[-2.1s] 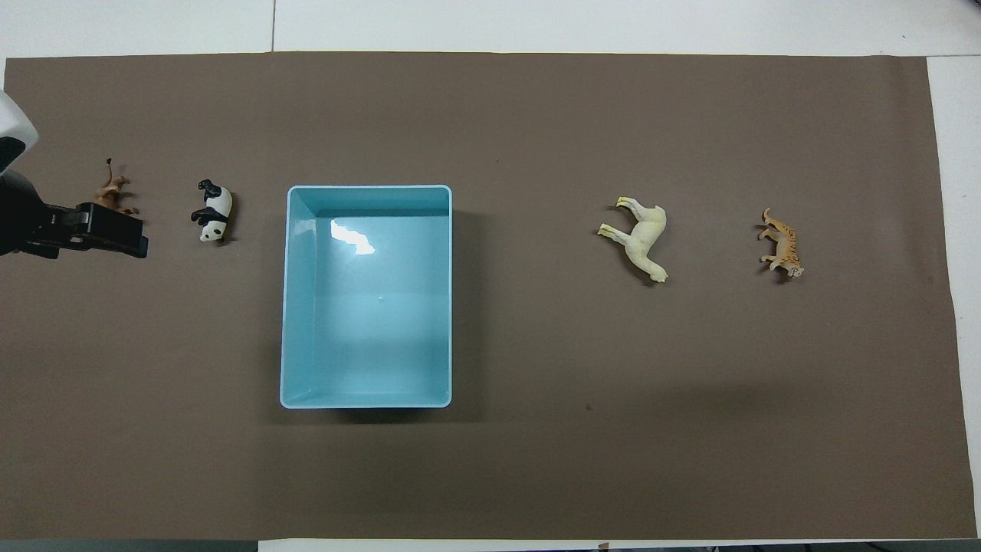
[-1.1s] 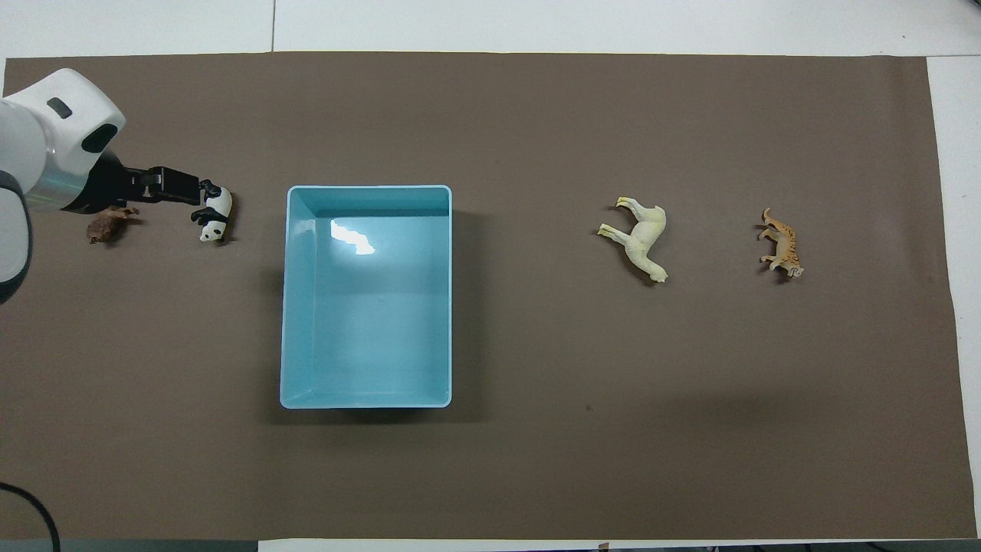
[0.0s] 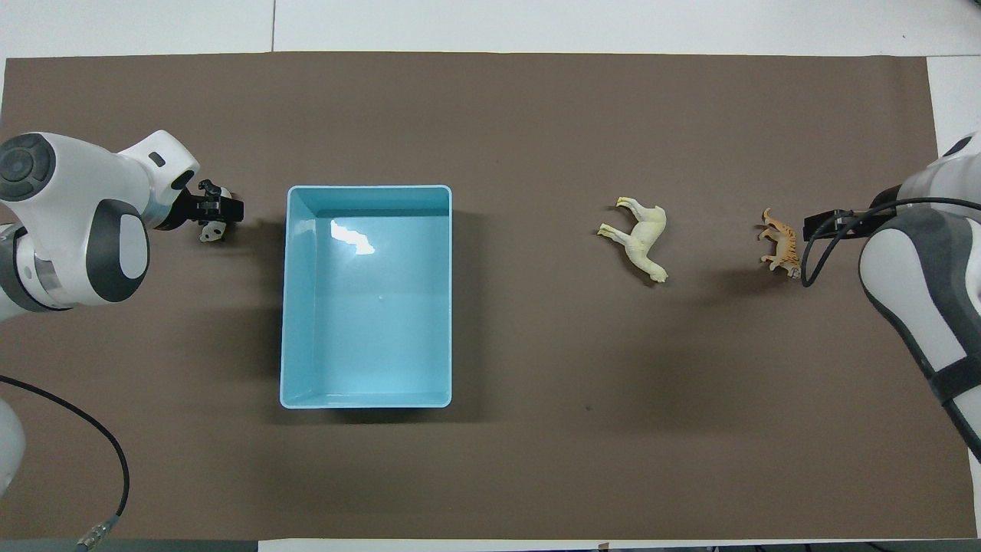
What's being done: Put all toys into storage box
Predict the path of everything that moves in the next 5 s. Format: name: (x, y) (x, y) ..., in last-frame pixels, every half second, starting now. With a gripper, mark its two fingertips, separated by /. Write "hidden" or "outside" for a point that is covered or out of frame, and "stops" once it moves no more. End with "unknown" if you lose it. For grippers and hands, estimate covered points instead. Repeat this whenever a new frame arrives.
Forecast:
black and white toy panda: (213, 212) (216, 212) (207, 206) (210, 215) (370, 287) (393, 311) (398, 317) hidden hidden (398, 317) (398, 317)
orange toy tiger: (782, 245) (782, 245) (782, 245) (779, 242) (777, 234) (735, 222) (526, 262) hidden hidden (382, 322) (373, 336)
robot's left gripper: (235, 213)/(182, 213) (241, 216)/(194, 216) (223, 208)/(192, 209) (233, 222)/(191, 225) (347, 275)/(285, 280) (230, 232)/(162, 233) (103, 187)/(39, 189) (106, 189)/(49, 190) (124, 207)/(70, 209) (135, 215)/(89, 217) (130, 208)/(93, 209)
robot's right gripper: (869, 233)/(808, 234) (821, 225)/(766, 231) (805, 236)/(754, 246) (786, 239)/(766, 243) (795, 230)/(775, 234) (782, 211)/(755, 210) (540, 263)/(513, 253) (409, 303)/(387, 292) (421, 315)/(377, 282) (608, 203)/(548, 175) (665, 217)/(613, 194)

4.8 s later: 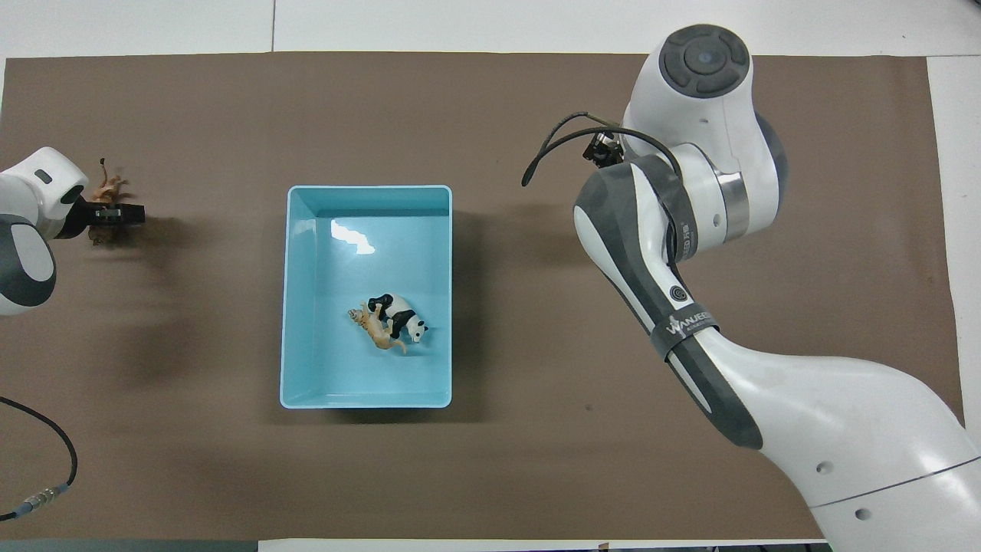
orange toy tiger: (377, 328) (366, 350) (367, 350) (367, 354) (368, 356) hidden hidden hidden (368, 356) stops
brown toy lion: (107, 210) (86, 183) (259, 234) (312, 269) (336, 285) (336, 285) hidden (336, 285) stops
cream toy llama: hidden (641, 238) (642, 238) (646, 238) (599, 219) hidden hidden hidden (379, 261) stops
robot's left gripper: (134, 214)/(97, 215) (121, 185)/(77, 191) (322, 244)/(275, 257) (345, 258)/(278, 280) (187, 230)/(110, 244) (91, 249)/(3, 263) (98, 257)/(10, 270) (100, 267)/(13, 276) (112, 282)/(27, 285) stops
robot's right gripper: (657, 197)/(604, 169) (681, 233)/(628, 213) (676, 239)/(626, 220) (658, 240)/(635, 232) (660, 218)/(634, 210) (471, 233)/(445, 219) (385, 291)/(359, 277) (440, 265)/(384, 225) (766, 141)/(686, 122) (934, 154)/(855, 155) outside/(970, 249)

